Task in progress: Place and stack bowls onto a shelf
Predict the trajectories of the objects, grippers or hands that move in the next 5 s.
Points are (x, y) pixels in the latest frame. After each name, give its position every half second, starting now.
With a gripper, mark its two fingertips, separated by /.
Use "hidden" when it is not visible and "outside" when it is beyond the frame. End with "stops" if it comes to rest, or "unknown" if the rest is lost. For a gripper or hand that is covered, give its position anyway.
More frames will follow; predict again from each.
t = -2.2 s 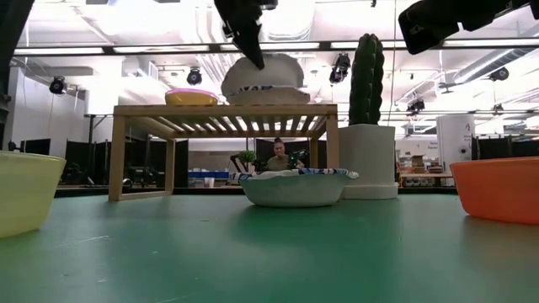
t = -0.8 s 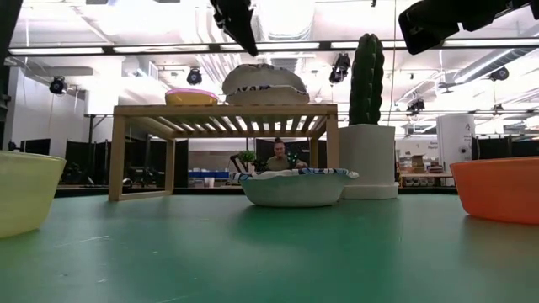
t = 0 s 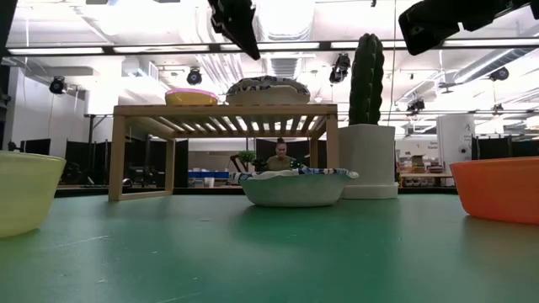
orange plastic bowl: (515, 190) (515, 190) (515, 190) (515, 190) (515, 190) (491, 170) (434, 90) (394, 15) (381, 15) (369, 15) (361, 15)
robot's left gripper: (256, 55)/(256, 55) (228, 11)/(228, 11) outside outside outside outside outside outside outside outside outside
robot's right gripper: (407, 22)/(405, 23) (398, 43)/(397, 44) (430, 114)/(429, 115) (464, 135)/(458, 139) (487, 191)/(471, 190) (463, 191)/(463, 191) (382, 107)/(382, 107) (364, 77)/(364, 77) (350, 82)/(350, 82) (329, 69)/(329, 69) (319, 70)/(319, 70)

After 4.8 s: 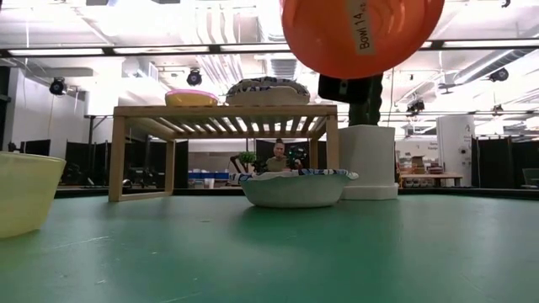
orange plastic bowl: (362, 15) (359, 15) (341, 19) (310, 37) (237, 29) (197, 42) (190, 73) (191, 87) (191, 94) stops
robot's left gripper: outside outside outside (261, 9)/(261, 9) (203, 9)/(203, 9) (185, 22)/(185, 22) (184, 68)/(184, 68) (187, 79)/(187, 79) (187, 78)/(186, 78) (193, 40)/(192, 37) (200, 9)/(200, 3)
robot's right gripper: (323, 70)/(323, 70) (317, 70)/(317, 70) (308, 75)/(307, 91) (302, 47)/(300, 73) outside outside outside/(352, 18) outside/(353, 19) outside/(352, 17) outside/(337, 16) (321, 28)/(315, 47)

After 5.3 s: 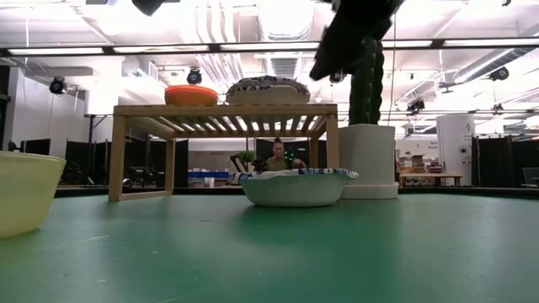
white paper bowl with blue pattern: (294, 187) (294, 187) (294, 186) (285, 176) (243, 104) (235, 22) (261, 25) (274, 63) (272, 79) (270, 84) (269, 86)
robot's left gripper: outside (175, 5)/outside (167, 4)/outside (164, 2)/outside (164, 1)/outside (164, 1)/outside (164, 1)/outside (164, 1)/outside (164, 1)/outside (165, 1)/outside (169, 5)/(167, 0)
robot's right gripper: (310, 73)/(307, 86) (287, 145)/(284, 146) (292, 196)/(290, 191) (286, 186)/(286, 186) (243, 73)/(243, 73) outside outside (273, 55)/(273, 55) (271, 75)/(271, 75) (269, 73)/(271, 72) (271, 35)/(272, 37)

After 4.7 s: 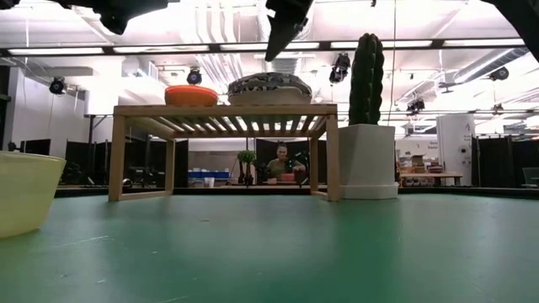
yellow plastic bowl: (15, 194) (15, 194) (15, 194) (15, 194) (15, 194) (18, 194) (48, 174) (134, 76) (184, 31) (186, 73) (188, 89)
robot's left gripper: (165, 2)/outside (173, 11)/(172, 6) (179, 11)/(175, 0) (122, 63)/(115, 53) (66, 130)/(37, 116) (53, 180)/(22, 177) (41, 172)/(40, 172) (135, 17)/(135, 17) (170, 22)/(170, 22) (171, 69)/(171, 69) (175, 81)/(176, 80)
robot's right gripper: (268, 64)/(270, 63) (282, 14)/(282, 18) outside (359, 11)/(355, 16) (378, 11)/(373, 15) (379, 11)/(375, 15) (379, 11)/(375, 16) (379, 12)/(374, 16) (377, 13)/(373, 17) (378, 14)/(373, 18) (379, 18)/(375, 22)

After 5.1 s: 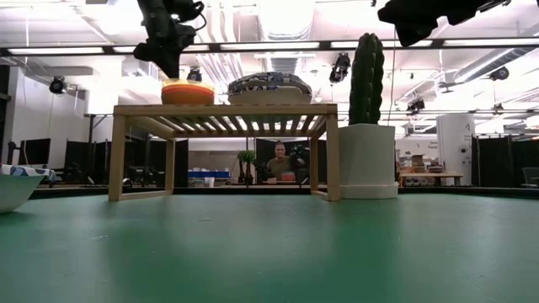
white paper bowl with blue pattern: (7, 187) (7, 187) (7, 187) (7, 187) (7, 187) (7, 187) (12, 187) (38, 150) (72, 97) hidden hidden
robot's left gripper: (175, 80)/(177, 80) (183, 60)/(184, 58) (153, 39)/(154, 36) (35, 109)/(39, 103) (12, 152)/(22, 147) outside outside outside outside outside (247, 5)/(247, 5)

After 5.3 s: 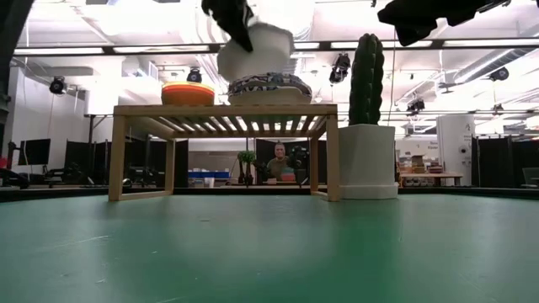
white paper bowl with blue pattern: (256, 55) (258, 64) (266, 76) (269, 81) stops
robot's left gripper: (250, 47)/(250, 47) (254, 58)/(254, 58) (258, 55)/(257, 55) (265, 40)/(264, 37) (264, 22)/(264, 21) outside (157, 0)/outside (133, 23)/(133, 23) (126, 43)/(126, 43) (127, 65)/(127, 64) (130, 65)/(130, 65)
robot's right gripper: (379, 20)/(374, 23) (379, 20)/(375, 24) (379, 21)/(375, 24) (379, 21)/(375, 25) (381, 24)/(377, 28) (383, 2)/(379, 5) (390, 25)/(387, 28) (414, 32)/(410, 35) (435, 34)/(433, 35) (456, 25)/(453, 26) (462, 61)/(459, 62)

